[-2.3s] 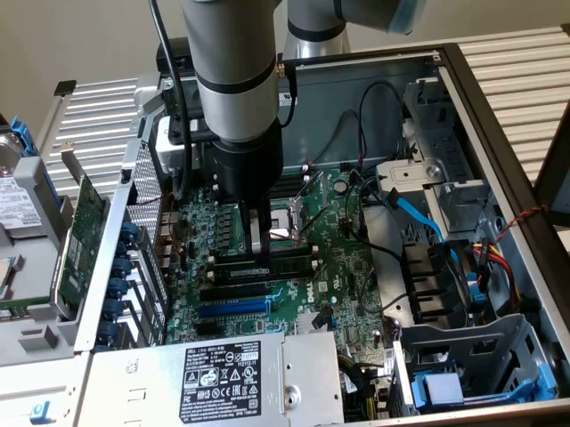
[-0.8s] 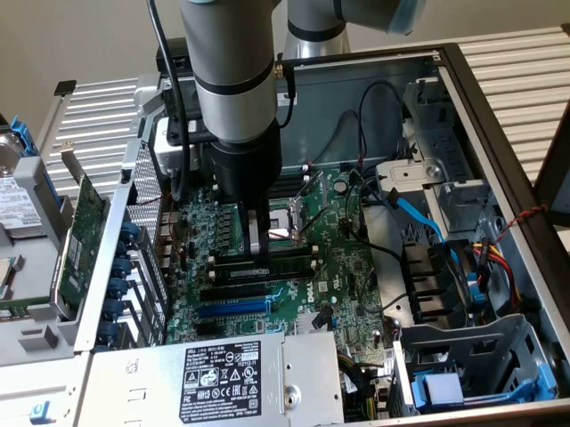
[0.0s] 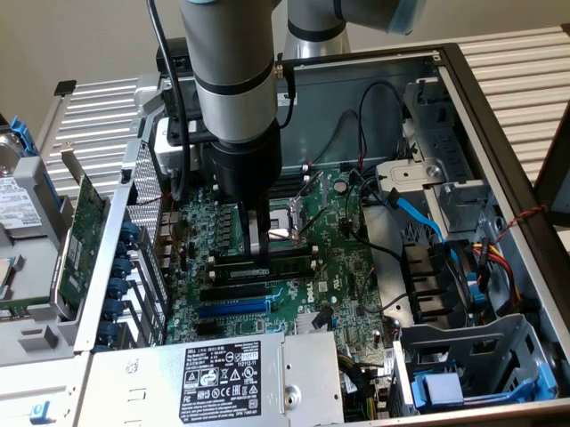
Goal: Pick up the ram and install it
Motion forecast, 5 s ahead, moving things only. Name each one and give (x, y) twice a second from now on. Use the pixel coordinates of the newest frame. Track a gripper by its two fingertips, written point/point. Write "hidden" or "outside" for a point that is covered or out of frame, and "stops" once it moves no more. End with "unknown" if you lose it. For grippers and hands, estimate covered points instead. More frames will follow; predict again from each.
black robot gripper: (261, 266)/(261, 262) (261, 263)/(261, 258) (260, 259)/(260, 255) (260, 255)/(260, 250) stops

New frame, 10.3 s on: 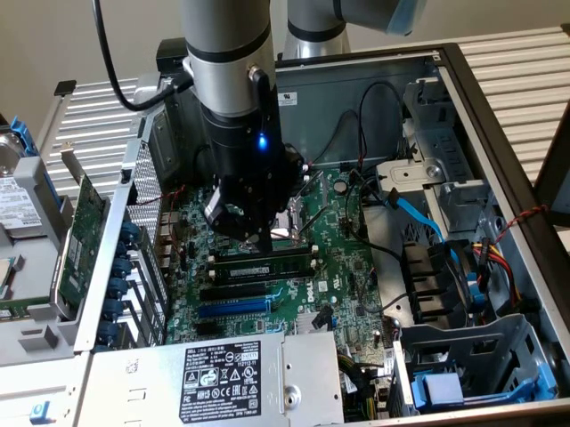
black robot gripper: (263, 251)/(267, 248) (263, 251)/(268, 249) (263, 251)/(268, 249) (264, 251)/(268, 249) (264, 251)/(269, 249) (264, 251)/(269, 249) (264, 250)/(269, 249) (262, 250)/(268, 249) (257, 251)/(262, 251) (251, 252)/(256, 252) (244, 254)/(249, 254)

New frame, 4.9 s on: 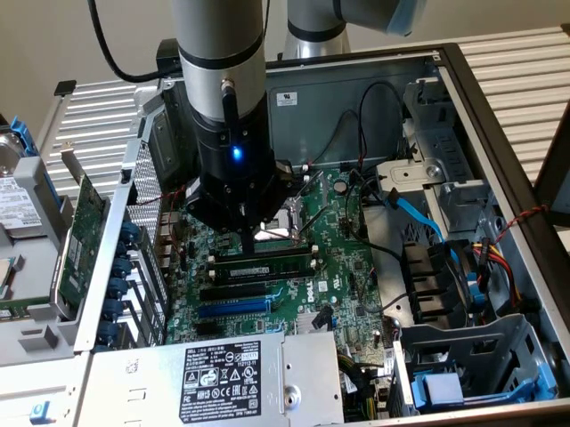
black robot gripper: (246, 253)/(251, 253) (237, 255)/(243, 255) (233, 258)/(239, 258) (232, 262)/(237, 262) (231, 265)/(237, 265) (231, 266)/(236, 266) (231, 264)/(236, 264) (232, 261)/(238, 261) (242, 258)/(247, 258) (252, 254)/(257, 254) (260, 248)/(265, 248)

